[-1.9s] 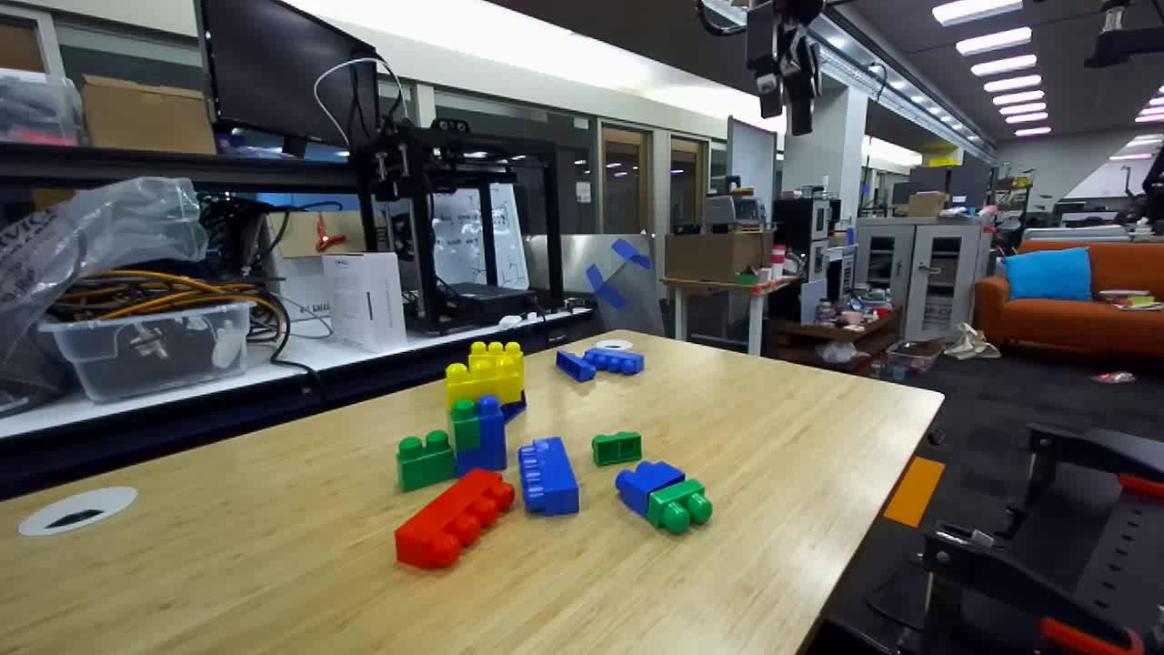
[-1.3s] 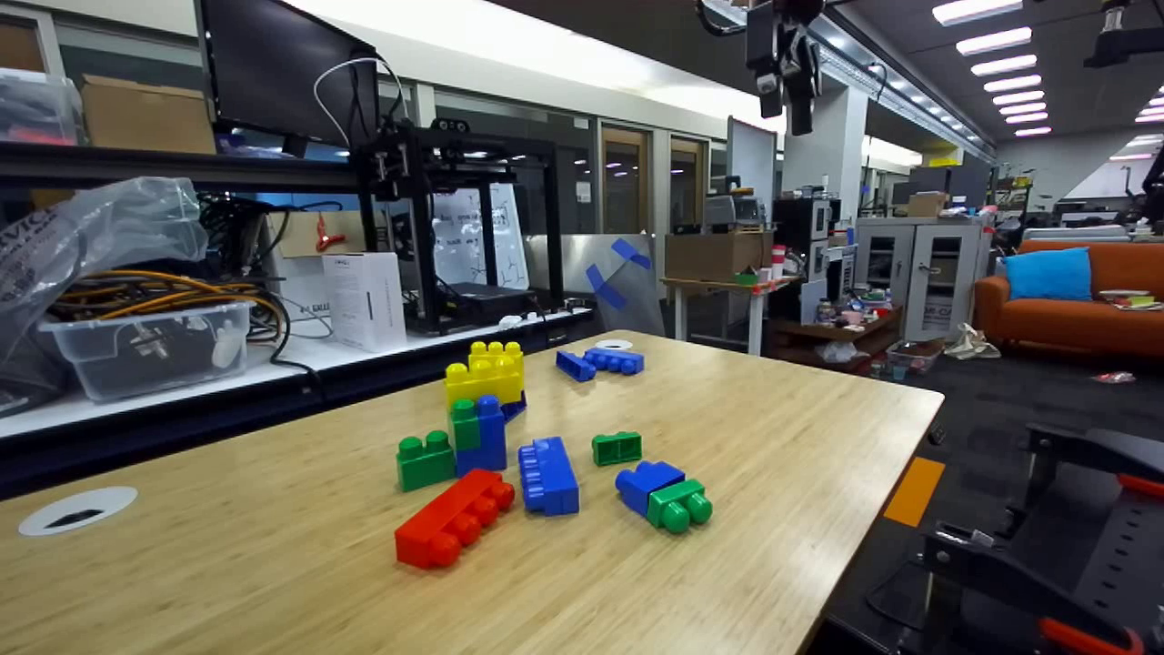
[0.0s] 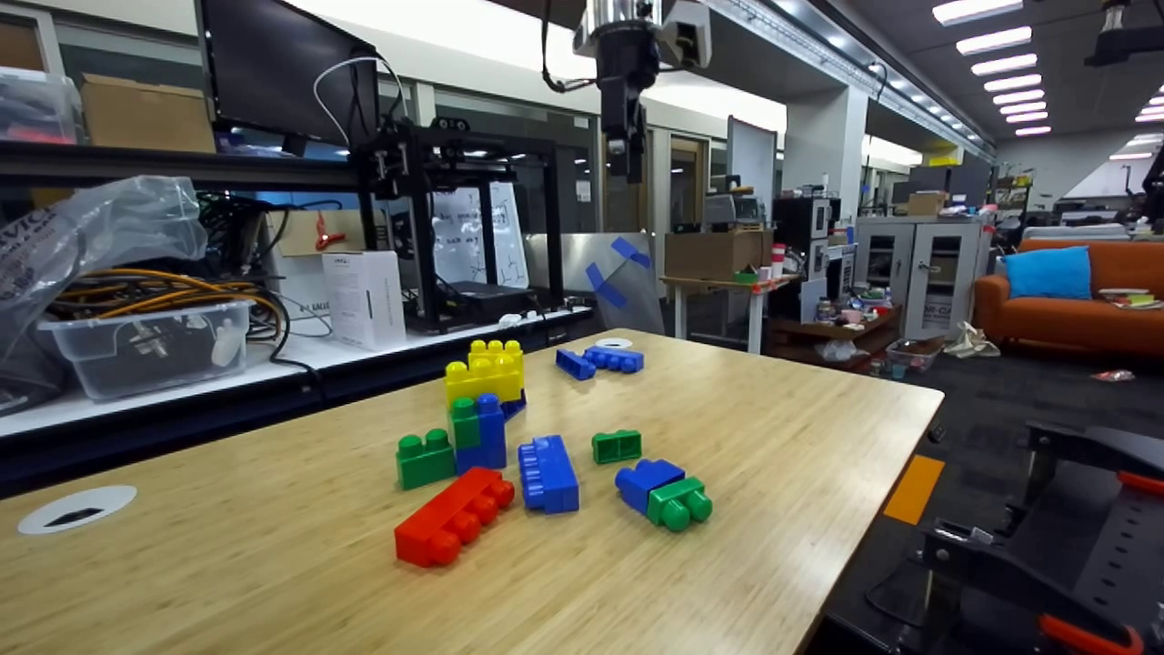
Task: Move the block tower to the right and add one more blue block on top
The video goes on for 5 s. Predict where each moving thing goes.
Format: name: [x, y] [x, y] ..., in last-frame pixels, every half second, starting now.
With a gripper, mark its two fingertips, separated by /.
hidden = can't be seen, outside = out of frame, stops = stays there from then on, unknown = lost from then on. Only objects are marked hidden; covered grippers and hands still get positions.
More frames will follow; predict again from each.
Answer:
gripper: [634, 184]/[621, 178] [583, 201]/[577, 195] [583, 202]/[577, 196] [558, 249]/[553, 247] [493, 291]/[494, 293] [470, 318]/[479, 325] [465, 335]/[480, 344] [478, 348]/[494, 357] [478, 347]/[493, 356] [477, 360]/[493, 369] [477, 369]/[493, 379]

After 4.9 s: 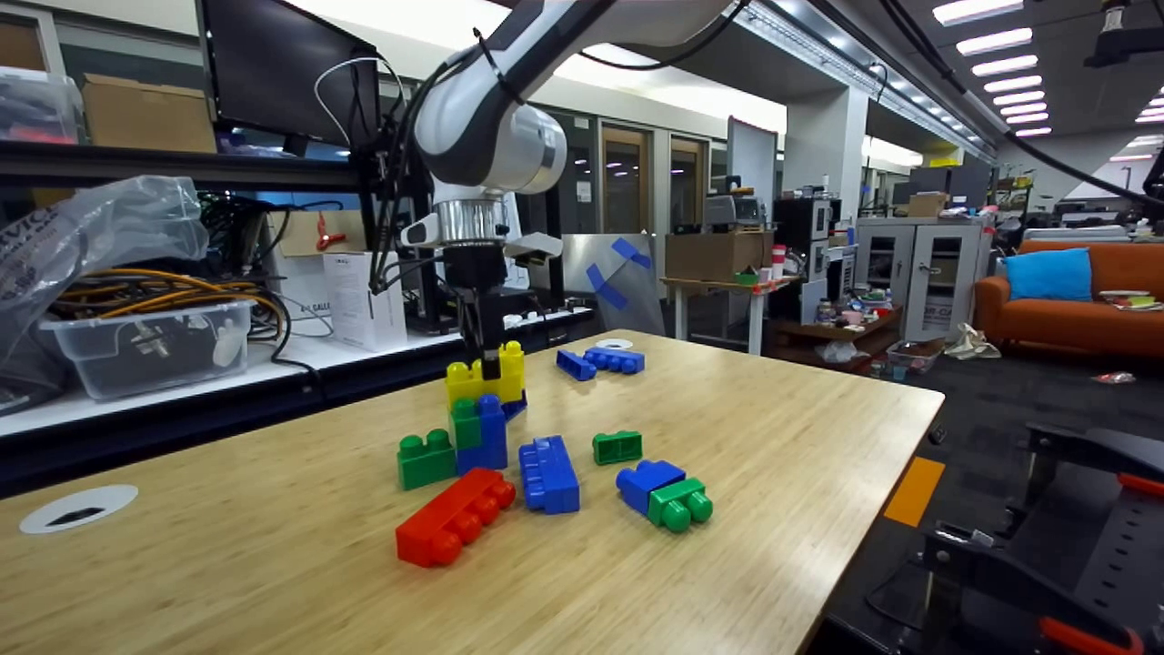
yellow, green and blue block tower: [482, 415] [484, 415] [494, 410] [505, 404] [534, 399] [564, 395] [586, 391] stops
gripper: [477, 368]/[493, 378] [479, 378]/[489, 385] [481, 380]/[487, 385] [503, 371]/[509, 376] [537, 360]/[543, 365] [573, 356]/[583, 359] [579, 356]/[594, 358] [576, 356]/[595, 356] [570, 354]/[591, 353] [564, 350]/[585, 347] [561, 359]/[582, 355]

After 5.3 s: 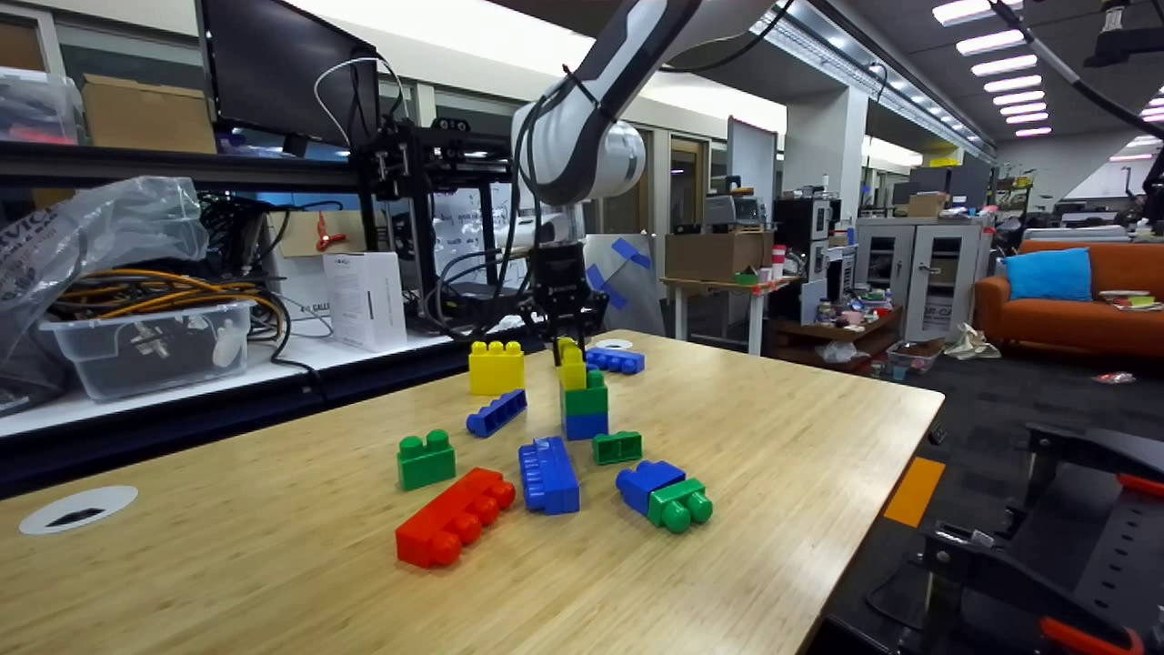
gripper: [559, 363]/[581, 359] [543, 357]/[591, 349] [540, 300]/[601, 293] [559, 281]/[623, 274] [576, 289]/[622, 285] [609, 321]/[626, 326] [620, 328]/[606, 337] [644, 340]/[605, 350] [669, 370]/[613, 381] [666, 408]/[605, 420] [655, 431]/[600, 446]

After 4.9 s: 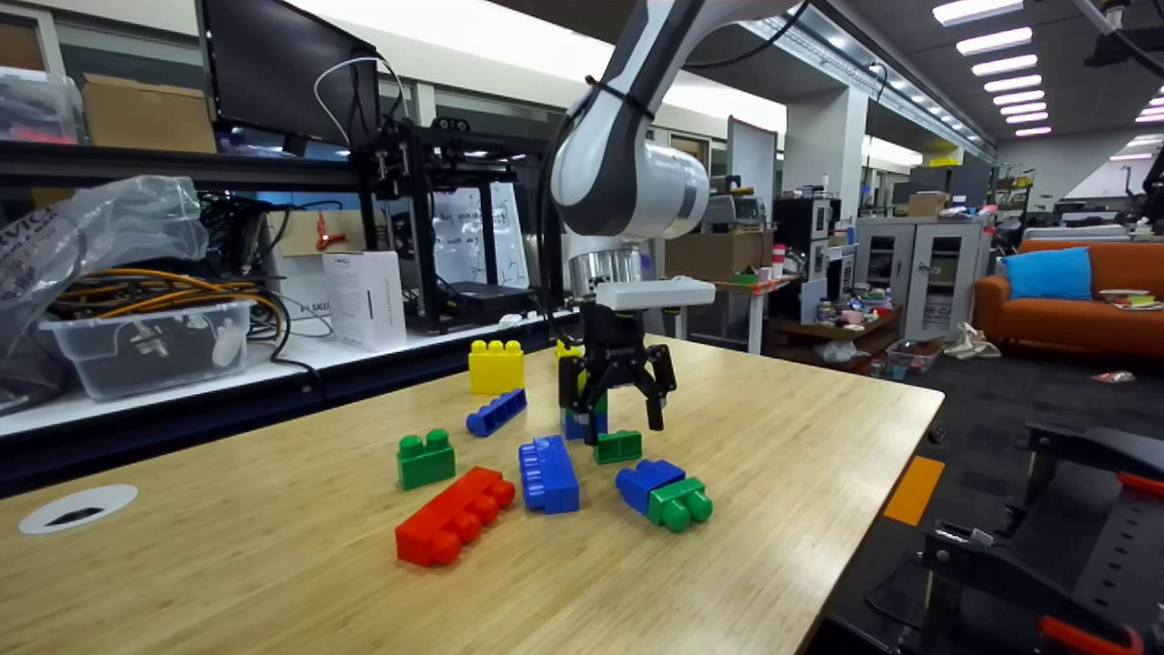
blue two-stud block: [649, 486] [649, 486] [649, 486] [649, 486] [649, 486] [649, 486] [651, 486] [648, 486] [613, 427] [598, 375] [597, 331]
gripper: [653, 430]/[596, 444] [665, 430]/[613, 445] [668, 438]/[617, 455] [665, 456]/[614, 473] [662, 460]/[611, 477] [665, 462]/[614, 480] [666, 466]/[618, 484] [659, 472]/[622, 486] [625, 434]/[593, 444] [593, 345]/[568, 352] [596, 307]/[577, 314]

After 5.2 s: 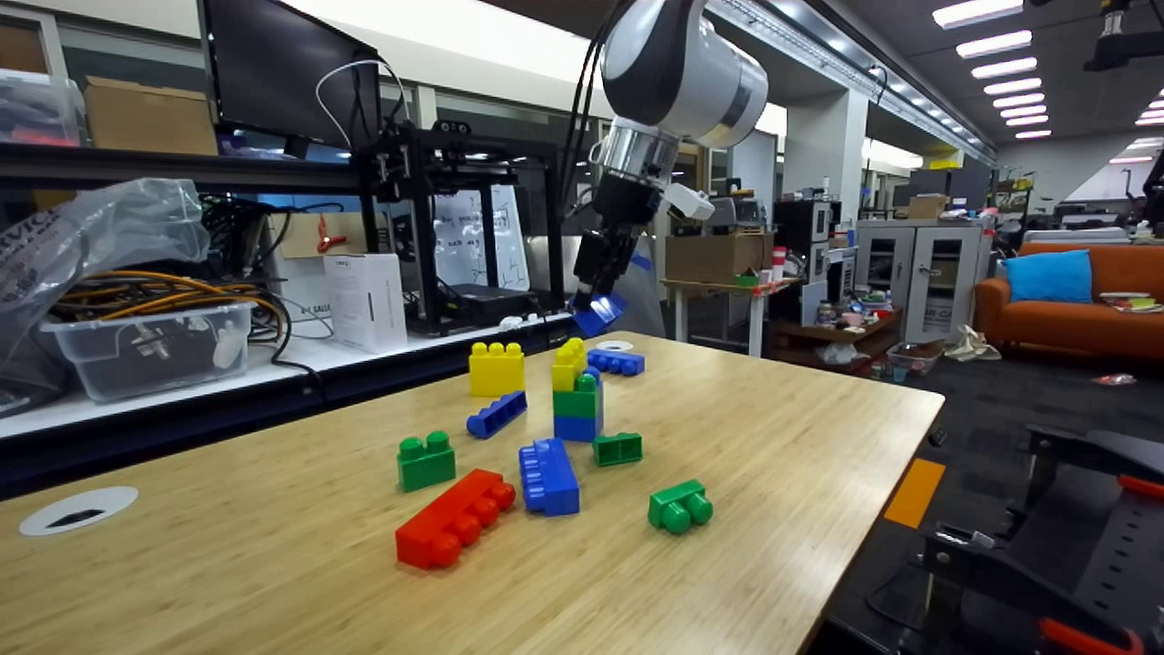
gripper: [598, 300]/[582, 307] [597, 281]/[586, 285] [622, 286]/[615, 288] [620, 303]/[614, 305] stops

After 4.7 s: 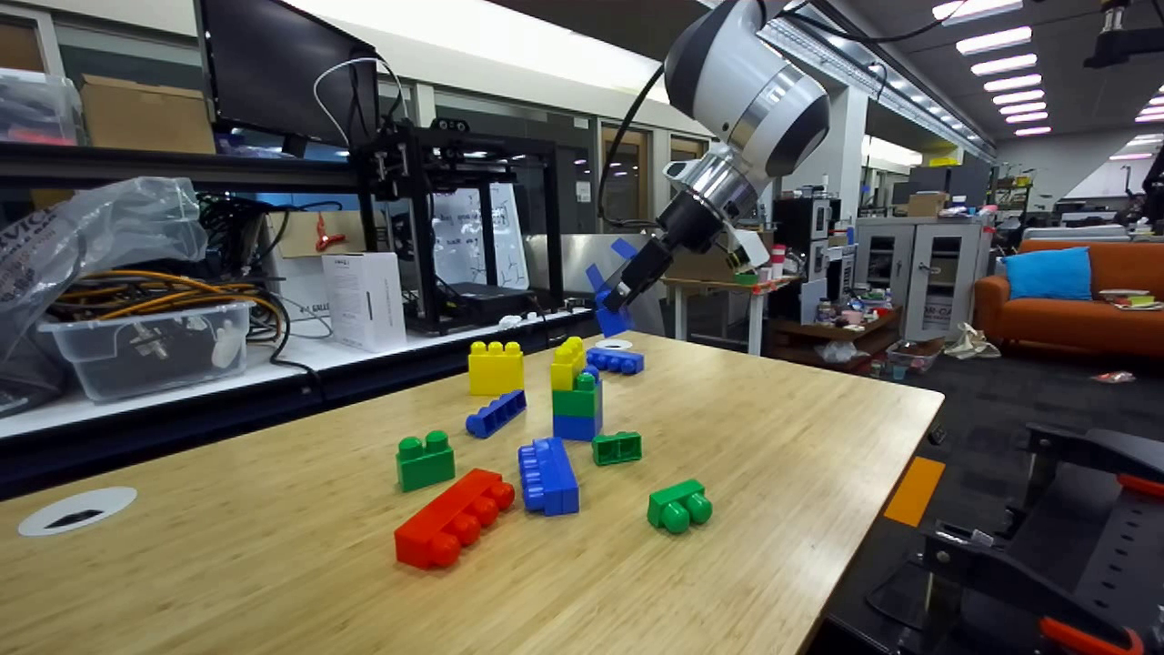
blue two-stud block: [611, 313] [611, 313] [611, 313] [610, 313] [600, 311] [613, 339] [606, 341] [598, 343] [586, 350] stops
gripper: [618, 307]/[612, 308] [618, 307]/[612, 308] [618, 307]/[612, 308] [617, 306]/[611, 307] [607, 304]/[598, 307] [617, 328]/[607, 333] [610, 326]/[599, 332] [602, 328]/[591, 335] [591, 339]/[579, 346] stops

